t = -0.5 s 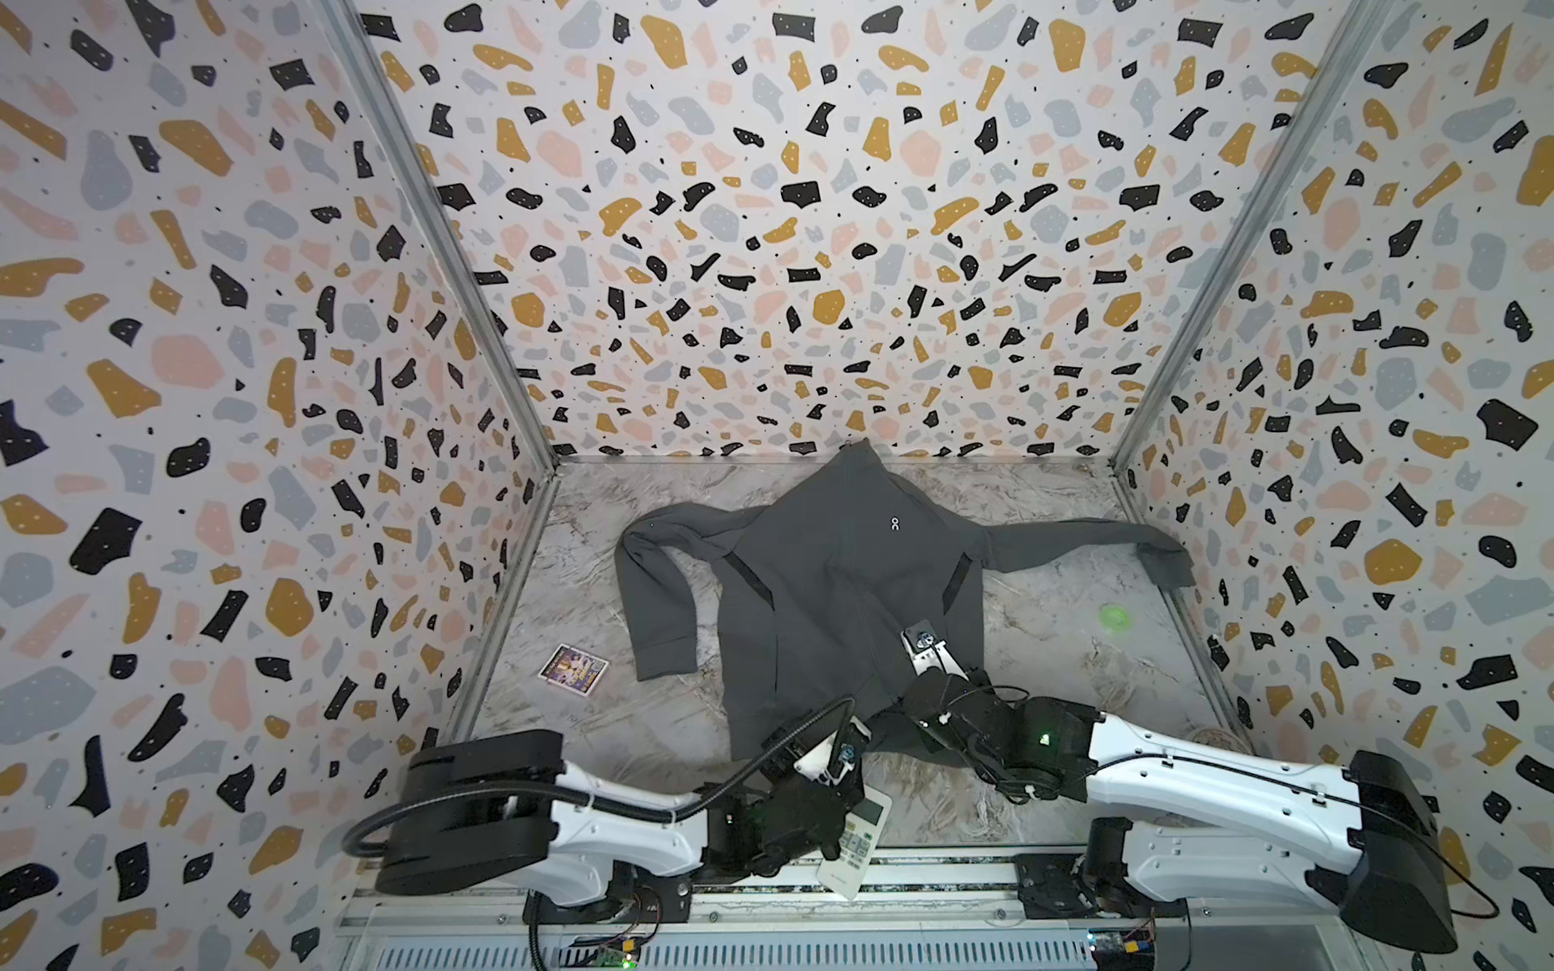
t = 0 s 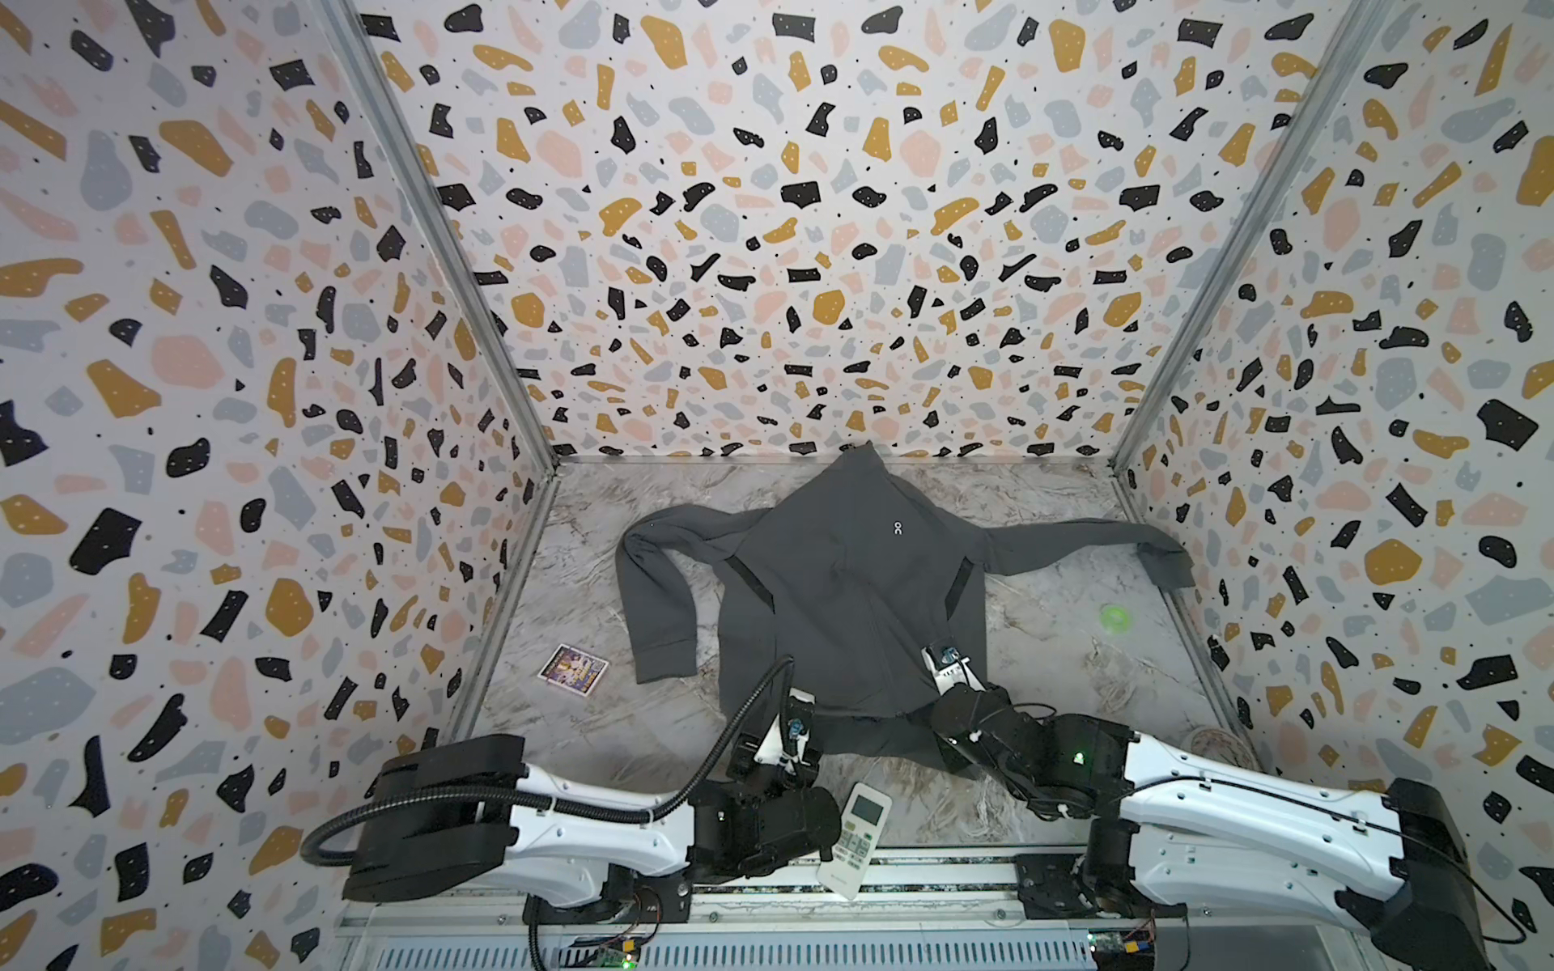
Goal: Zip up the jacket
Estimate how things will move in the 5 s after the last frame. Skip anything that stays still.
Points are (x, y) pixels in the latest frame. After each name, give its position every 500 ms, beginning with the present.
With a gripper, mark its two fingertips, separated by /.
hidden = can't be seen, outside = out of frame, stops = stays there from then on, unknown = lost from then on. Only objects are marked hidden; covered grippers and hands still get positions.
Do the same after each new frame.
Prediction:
robot's left gripper: (765, 701)/(805, 714) (791, 726)/(797, 729) (756, 706)/(758, 706) (713, 711)/(742, 707) (729, 670)/(745, 665) (772, 656)/(773, 656) (767, 626)/(768, 626) (733, 617)/(762, 607) (754, 649)/(755, 649) (740, 654)/(741, 653) (776, 469)/(801, 460)
robot's right gripper: (940, 701)/(941, 701) (941, 720)/(942, 720) (931, 743)/(931, 743) (916, 785)/(945, 776) (960, 703)/(961, 704) (973, 701)/(973, 701) (987, 672)/(987, 672) (945, 645)/(968, 649) (946, 650)/(947, 650) (986, 635)/(1002, 639) (934, 455)/(942, 456)

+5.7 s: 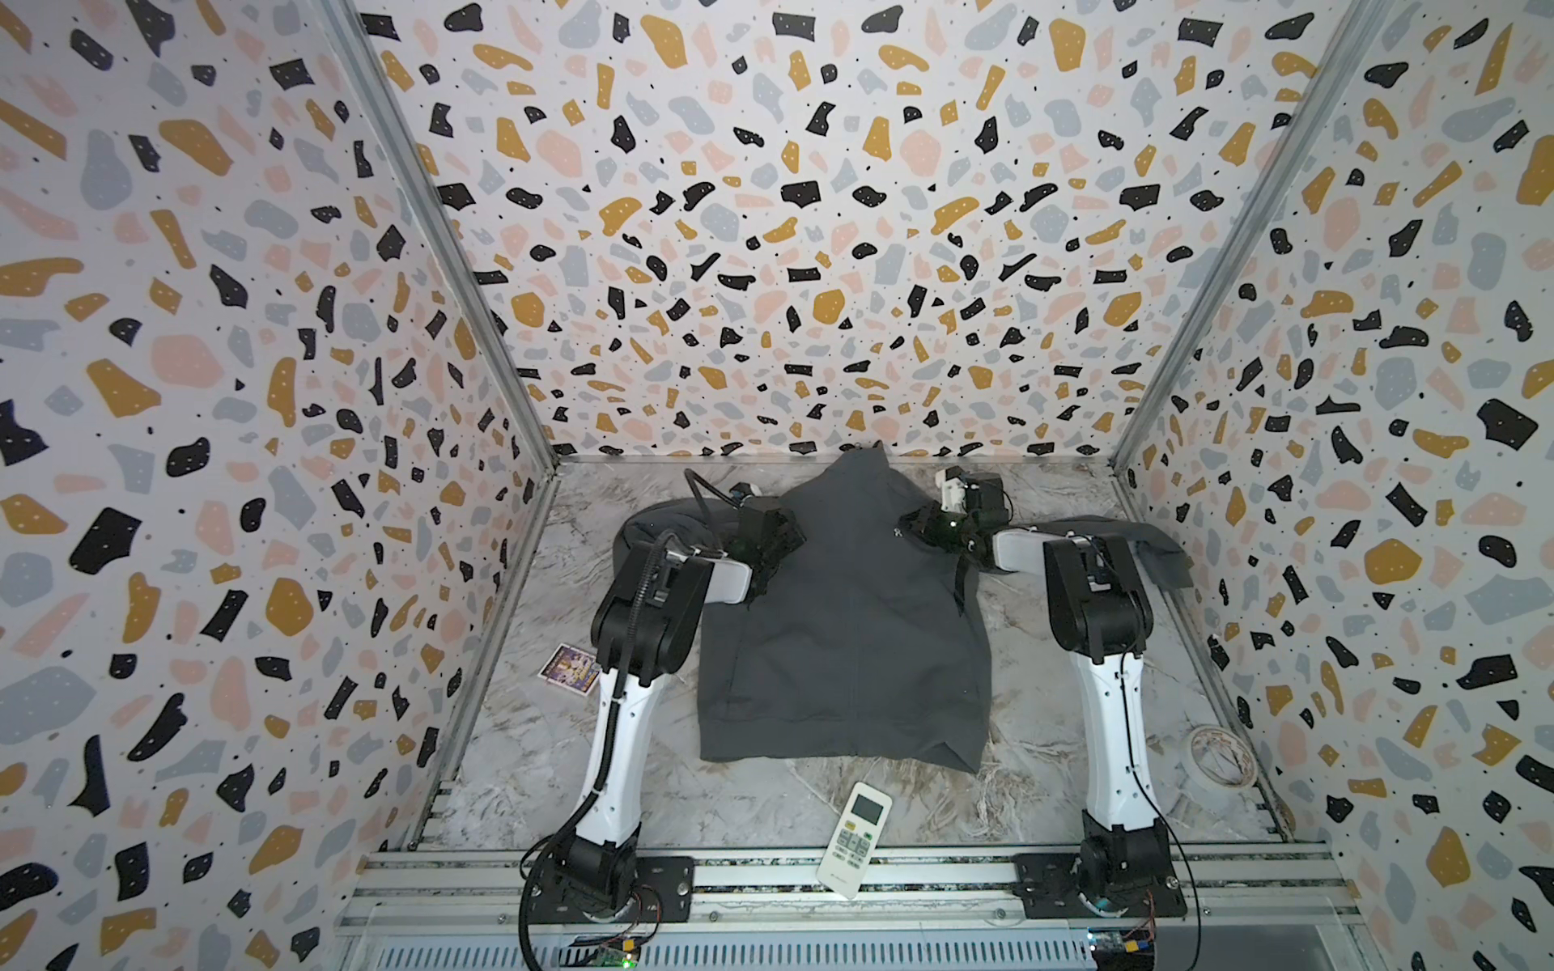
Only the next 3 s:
robot's left gripper: (791, 525)/(792, 525) (766, 531)/(772, 528) (651, 494)/(694, 481) (564, 651)/(632, 625) (556, 628)/(626, 602) (583, 614)/(649, 600) (587, 613)/(652, 601)
robot's right gripper: (902, 520)/(902, 520) (934, 516)/(939, 518) (991, 490)/(1018, 488) (1025, 621)/(1085, 621) (1005, 617)/(1065, 611) (1022, 598)/(1082, 599) (1023, 595)/(1083, 597)

